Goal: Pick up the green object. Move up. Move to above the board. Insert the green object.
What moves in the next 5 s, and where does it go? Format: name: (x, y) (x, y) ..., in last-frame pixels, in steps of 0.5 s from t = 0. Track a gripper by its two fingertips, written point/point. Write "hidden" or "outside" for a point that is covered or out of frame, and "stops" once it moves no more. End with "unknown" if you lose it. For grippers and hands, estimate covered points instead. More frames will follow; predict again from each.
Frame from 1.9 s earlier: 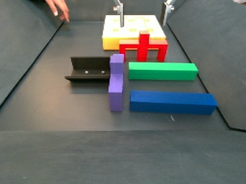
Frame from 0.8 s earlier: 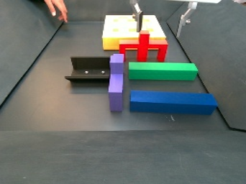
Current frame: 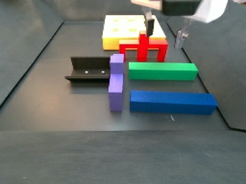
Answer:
green rectangular block: (163, 71) (163, 71) (163, 71) (163, 71) (163, 71) (163, 70) (162, 69) (162, 68) (161, 66) (160, 65) (161, 58)
gripper: (149, 35)/(175, 47) (154, 36)/(169, 50) (156, 33)/(163, 46) (157, 46)/(163, 60) (159, 53)/(165, 67) (158, 60)/(164, 75) (156, 61)/(161, 76) (156, 63)/(159, 69) (156, 63)/(159, 69) (156, 61)/(159, 67) (157, 48)/(160, 54)

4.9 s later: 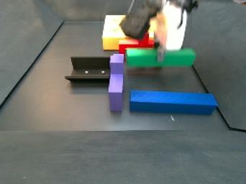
green rectangular block: (161, 58) hidden hidden hidden hidden hidden hidden hidden (150, 1) (149, 7) (144, 16)
gripper: (156, 52)/(159, 58) (164, 16)/(168, 20) outside outside outside outside outside outside outside (141, 3)/(151, 3) (138, 15)/(147, 14)

